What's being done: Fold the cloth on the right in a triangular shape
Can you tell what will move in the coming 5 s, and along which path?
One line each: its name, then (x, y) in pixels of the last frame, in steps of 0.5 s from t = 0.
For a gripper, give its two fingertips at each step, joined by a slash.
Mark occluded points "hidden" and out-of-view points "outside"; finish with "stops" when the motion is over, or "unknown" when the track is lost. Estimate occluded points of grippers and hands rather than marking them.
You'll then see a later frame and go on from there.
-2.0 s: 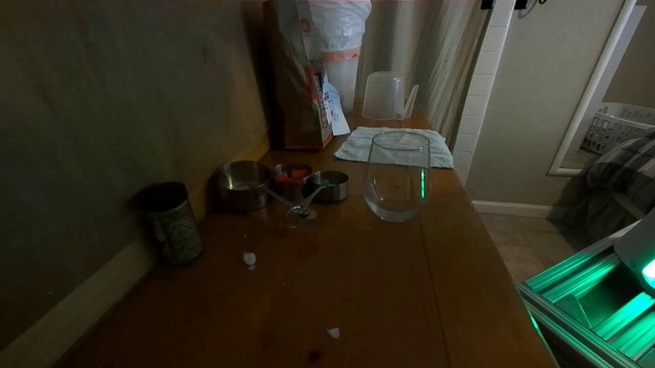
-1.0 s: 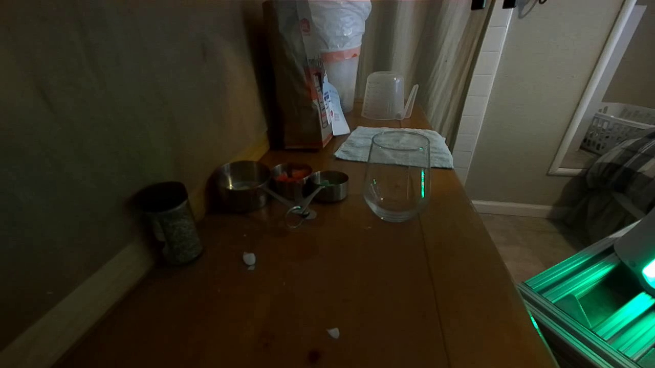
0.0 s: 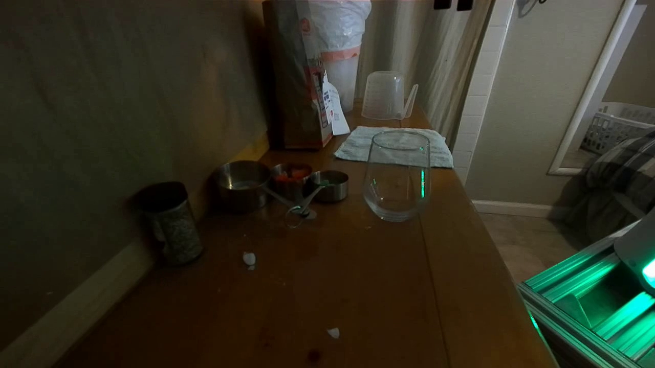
gripper: (464, 11)/(444, 10) (440, 16)/(413, 20) (403, 53)/(366, 65) (398, 57)/(361, 68) (376, 90)/(342, 103) (369, 113)/(338, 131) (358, 122)/(328, 139) (353, 138)/(329, 153) (353, 144)/(332, 157) (346, 151)/(340, 155) (343, 151)/(342, 151)

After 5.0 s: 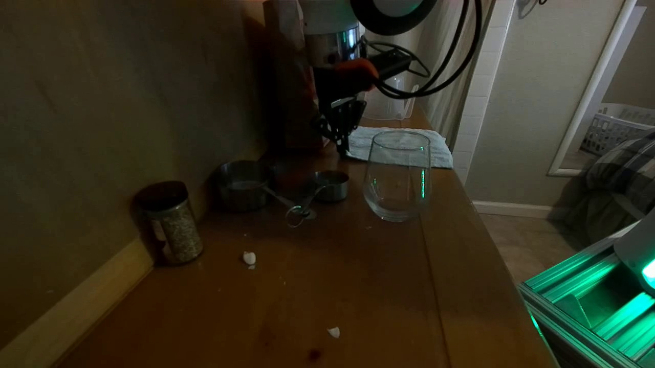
light cloth towel: (396, 146) (397, 149) (396, 149) (398, 146) (405, 144) (409, 143) stops
gripper: (343, 151)/(342, 151) (335, 140)/(334, 141) (350, 127)/(349, 128) (383, 118)/(381, 118) (411, 116)/(410, 117) (424, 117)/(423, 117) (426, 115)/(424, 116) (436, 120)/(434, 121) (440, 120)/(435, 123) (448, 114)/(425, 124) (455, 101)/(420, 110)

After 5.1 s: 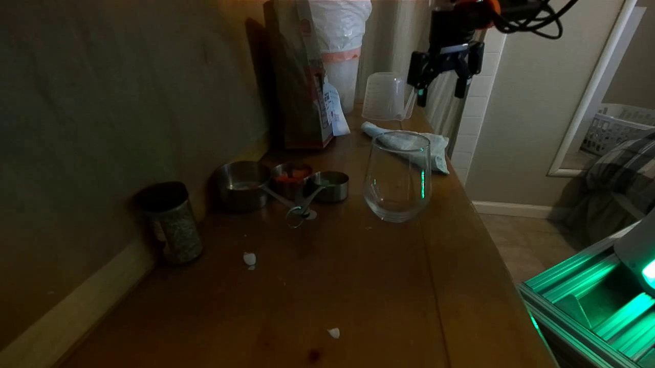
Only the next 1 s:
gripper: (457, 96)/(422, 105) (480, 29)/(444, 33) outside

